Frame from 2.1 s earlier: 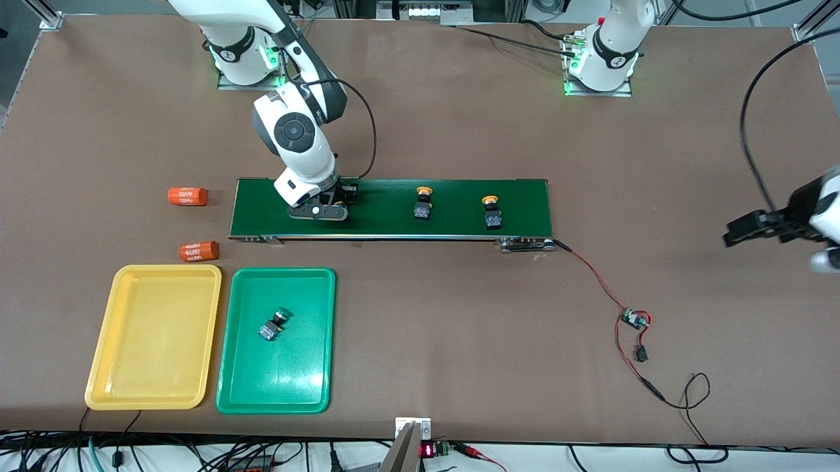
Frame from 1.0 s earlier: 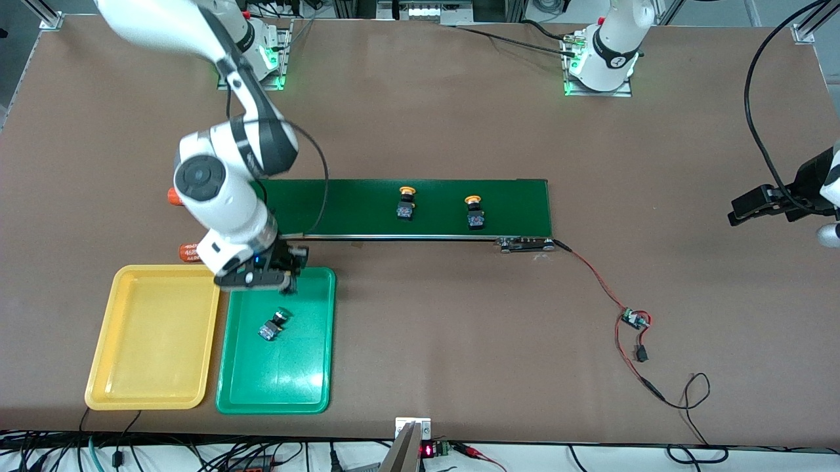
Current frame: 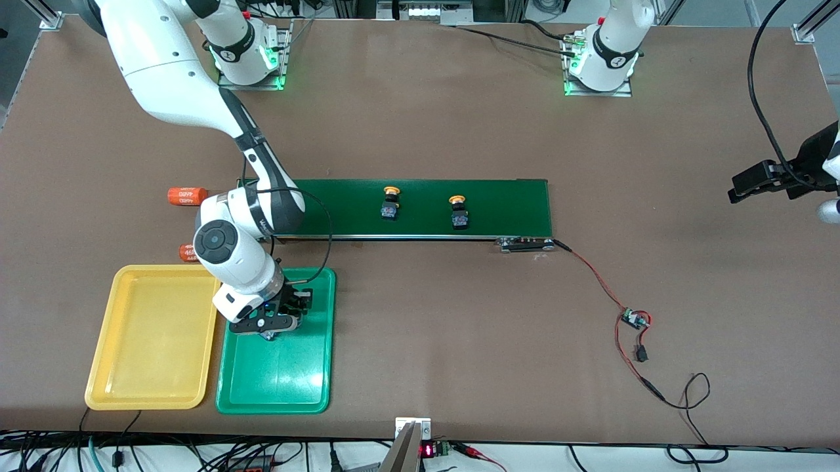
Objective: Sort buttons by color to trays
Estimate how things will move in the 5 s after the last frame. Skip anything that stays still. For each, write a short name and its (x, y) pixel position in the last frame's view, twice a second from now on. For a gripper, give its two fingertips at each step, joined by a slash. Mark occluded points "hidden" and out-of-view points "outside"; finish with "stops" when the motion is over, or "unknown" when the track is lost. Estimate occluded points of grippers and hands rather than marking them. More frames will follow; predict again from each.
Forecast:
yellow-capped push button: (390, 202) (381, 202) (374, 202) (365, 202) (358, 202) (349, 203) (342, 203) (304, 221) (248, 248) (193, 275) (175, 287)
yellow-capped push button: (459, 211) (449, 211) (442, 211) (433, 211) (426, 211) (417, 211) (409, 211) (400, 211) (391, 211) (382, 211) (375, 211)
robot's right gripper: (286, 313)/(303, 311) (279, 308)/(314, 305) (259, 268)/(297, 266) (272, 203)/(308, 210) (309, 195)/(344, 202) (324, 197)/(358, 202) (332, 207)/(356, 211) (318, 220)/(333, 223) (241, 259)/(258, 259) (181, 283)/(197, 282) (169, 292)/(185, 291)

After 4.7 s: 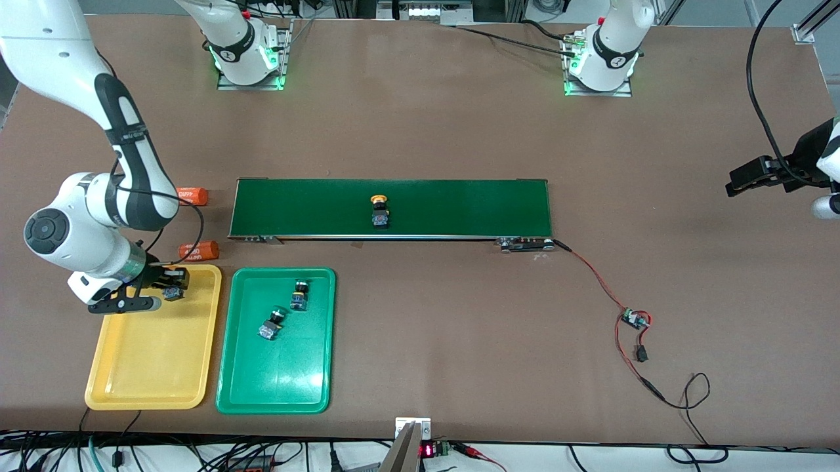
yellow-capped push button: (379, 211) (372, 211) (364, 211) (356, 211) (348, 211) (340, 211) (332, 211) (325, 211) (317, 212) (312, 211) (305, 213)
robot's right gripper: (169, 287)/(185, 286) (172, 292)/(187, 291) (166, 296)/(187, 294) (158, 297)/(194, 293) (189, 267)/(223, 267) (230, 222)/(267, 225) (281, 205)/(318, 209) (290, 214)/(325, 217) (295, 215)/(330, 217) (297, 212)/(327, 211) (299, 216)/(315, 216)

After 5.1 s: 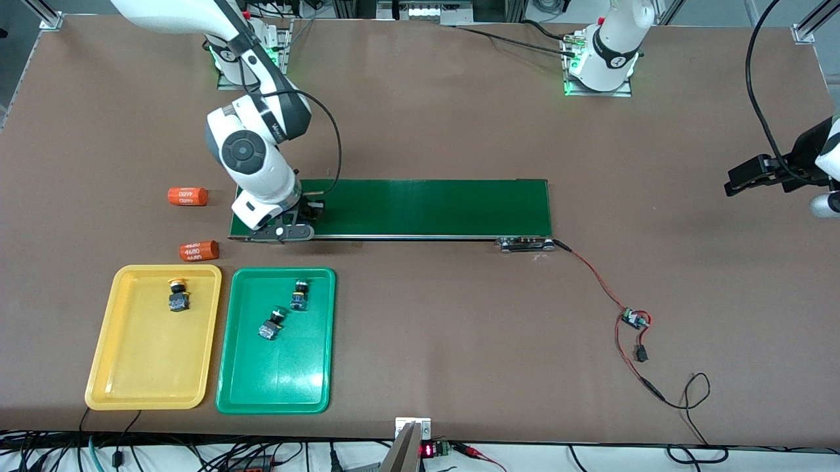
yellow-capped push button: (303, 214) (257, 258) (211, 303) (190, 312) stops
robot's right gripper: (295, 221)/(311, 221) (234, 274)/(251, 273) (205, 306)/(221, 304) (181, 311)/(196, 309) (175, 311)/(194, 308) (163, 315)/(199, 308) (150, 292)/(190, 287) (118, 217)/(165, 215) (130, 182)/(178, 183) (117, 182)/(164, 181) (102, 172)/(150, 170)

